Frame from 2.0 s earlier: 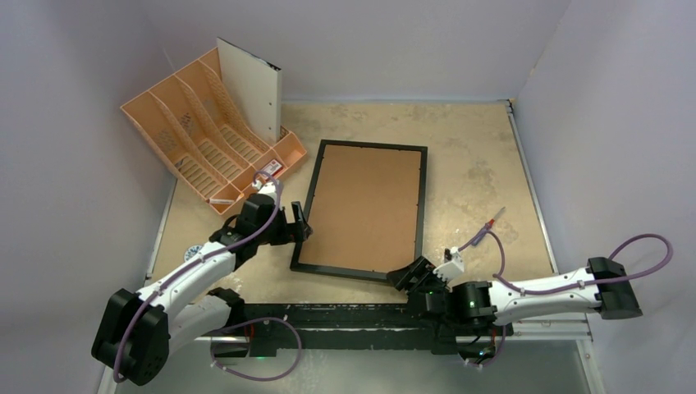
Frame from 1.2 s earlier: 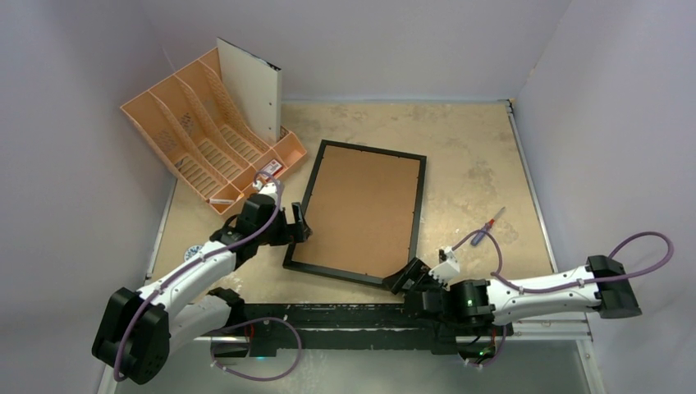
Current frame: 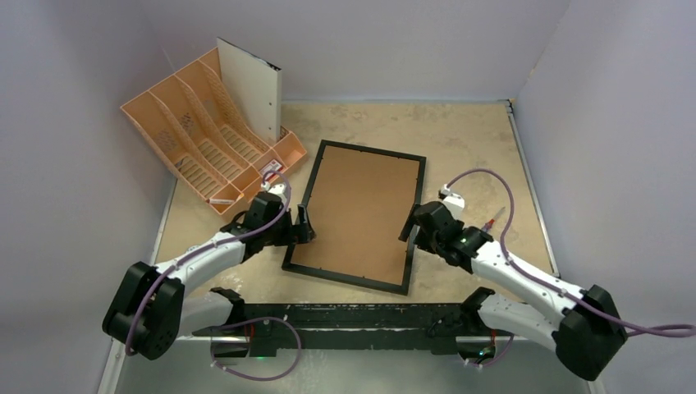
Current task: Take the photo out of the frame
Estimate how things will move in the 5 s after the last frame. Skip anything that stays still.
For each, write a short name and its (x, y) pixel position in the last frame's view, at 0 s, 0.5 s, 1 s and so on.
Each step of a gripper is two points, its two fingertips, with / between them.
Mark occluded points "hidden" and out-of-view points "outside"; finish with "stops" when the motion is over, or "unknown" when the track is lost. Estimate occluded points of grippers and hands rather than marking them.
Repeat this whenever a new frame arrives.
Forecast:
blue and red screwdriver: (487, 227) (487, 227) (487, 227) (487, 227) (487, 227) (487, 227) (486, 226) (483, 222) (479, 217) (468, 214) (437, 211)
robot's left gripper: (287, 237)/(314, 234) (292, 240)/(316, 239) (306, 254)/(329, 257) (300, 244)/(327, 247) (294, 220)/(324, 227) stops
robot's right gripper: (403, 232)/(432, 243) (389, 233)/(414, 241) (400, 233)/(427, 242) (415, 214)/(445, 225) (453, 214)/(481, 233) (471, 224)/(491, 243) (473, 227)/(487, 240) (474, 224)/(484, 233) (470, 220)/(474, 224) (460, 220)/(464, 224) (433, 210)/(436, 212)

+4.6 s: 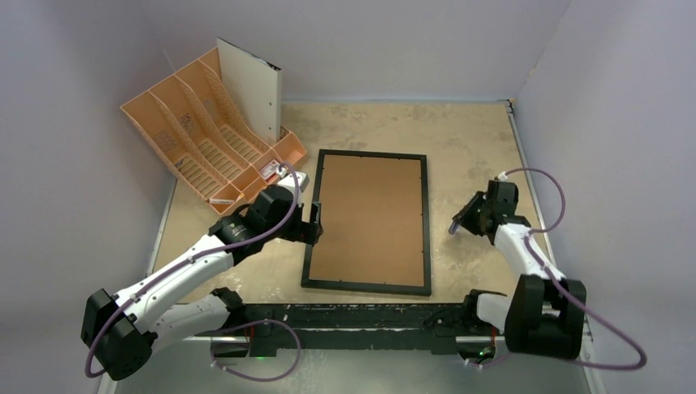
blue and red screwdriver: (464, 214) (427, 210) (394, 232) (375, 249) (370, 256) (369, 257) (367, 257) (367, 256) (369, 241) (365, 244) (361, 242)
robot's left gripper: (292, 222)/(322, 230) (300, 223)/(329, 231) (318, 204)/(338, 215) (342, 217)/(344, 237) (345, 223)/(338, 243) (346, 233)/(339, 247) (343, 240)/(342, 242) (344, 237)/(344, 239) (342, 228)/(343, 230) (339, 236)/(339, 237) (334, 234)/(334, 235)
robot's right gripper: (455, 218)/(460, 221) (423, 212)/(426, 213) (390, 243)/(391, 242) (380, 261)/(380, 259) (375, 266)/(375, 264) (372, 268)/(372, 266) (371, 269)/(370, 266) (368, 264)/(372, 252) (382, 226)/(398, 219) (378, 233)/(390, 227) (371, 242)/(372, 233)

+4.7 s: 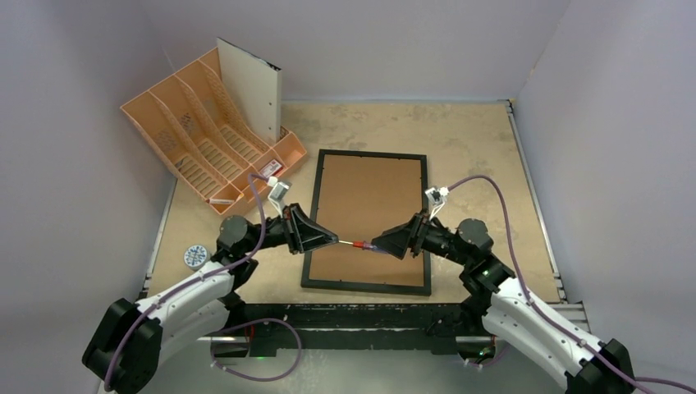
blue and red screwdriver: (363, 246) (361, 240) (360, 236) (362, 238) (362, 238) (363, 238) (364, 238) (366, 237) (370, 238) (377, 239) (384, 240)
robot's left gripper: (337, 235)/(337, 236) (333, 233)/(333, 234) (333, 231)/(333, 232) (334, 232)/(334, 232) (335, 232)/(335, 233) (335, 233)/(335, 233) (336, 232)/(336, 232) (336, 230)/(336, 231) (321, 220)/(336, 224) (298, 254)/(321, 252) (315, 262)/(332, 264)
robot's right gripper: (373, 239)/(382, 232) (370, 242)/(370, 234) (368, 242)/(367, 235) (366, 239)/(365, 236) (365, 239)/(364, 236) (366, 239)/(365, 237) (365, 239)/(364, 236) (364, 237)/(363, 235) (369, 236)/(371, 235) (376, 240)/(380, 240) (381, 238)/(385, 239)

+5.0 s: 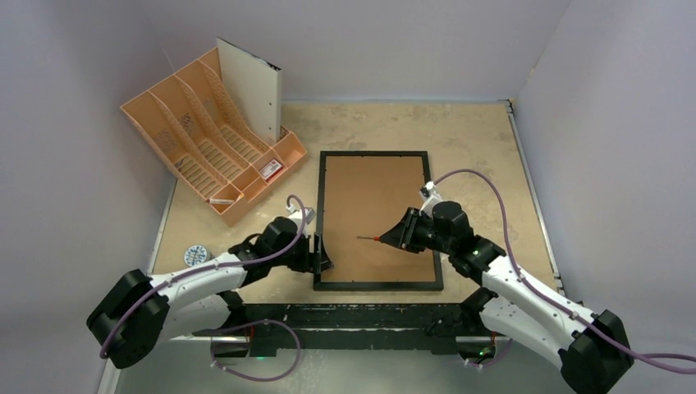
blue and red screwdriver: (384, 239) (374, 243) (366, 242) (360, 244) (357, 244) (355, 245) (354, 245) (350, 240) (345, 233) hidden hidden
robot's right gripper: (381, 238)/(385, 239) (371, 241)/(375, 242) (361, 241)/(365, 242) (357, 243)/(360, 243) (355, 244)/(358, 244) (352, 243)/(355, 244) (352, 244)/(355, 244) (347, 238)/(351, 239) (335, 229)/(339, 229) (328, 230)/(334, 229) (322, 241)/(329, 240)

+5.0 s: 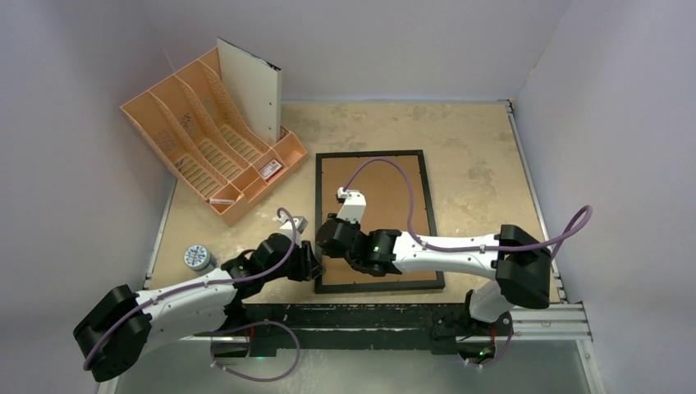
blue and red screwdriver: hidden hidden hidden (374, 240) (363, 232) (361, 233) (363, 239) (365, 240) (365, 240) (365, 239) (367, 231)
robot's left gripper: (315, 267)/(323, 269) (315, 267)/(323, 269) (320, 266)/(327, 268) (319, 241)/(336, 248) (343, 234)/(351, 252) (349, 245)/(350, 250) (351, 252)/(352, 254) (353, 253)/(353, 256) (351, 252)/(352, 255) (351, 252)/(351, 254) (315, 202)/(335, 222)
robot's right gripper: (322, 241)/(329, 241) (346, 249)/(352, 250) (371, 238)/(376, 239) (370, 236)/(373, 237) (360, 229)/(362, 228) (357, 232)/(359, 231) (359, 237)/(363, 231) (365, 245)/(366, 239) (365, 243)/(366, 239) (365, 242)/(366, 240) (363, 232)/(365, 231)

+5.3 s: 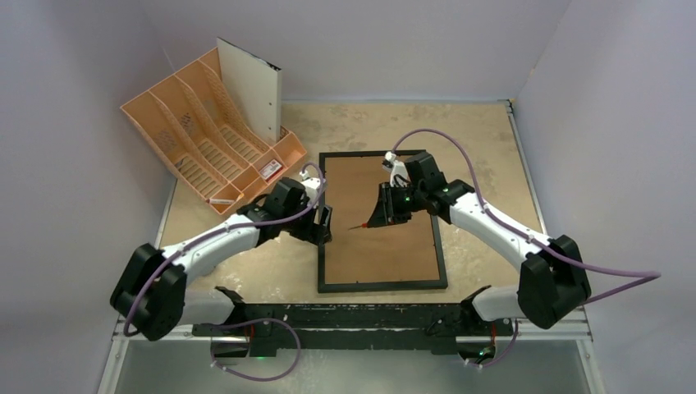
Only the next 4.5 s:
blue and red screwdriver: (373, 223) (378, 219) (372, 214) (365, 210) (355, 213) stops
robot's left gripper: (309, 228)/(331, 237) (317, 230)/(330, 234) (319, 231)/(325, 234) (316, 236)/(323, 238) stops
robot's right gripper: (369, 224)/(372, 224) (374, 219)/(379, 219) (375, 213)/(379, 213) (363, 209)/(367, 210) (354, 213)/(357, 214) (351, 213)/(353, 213) stops

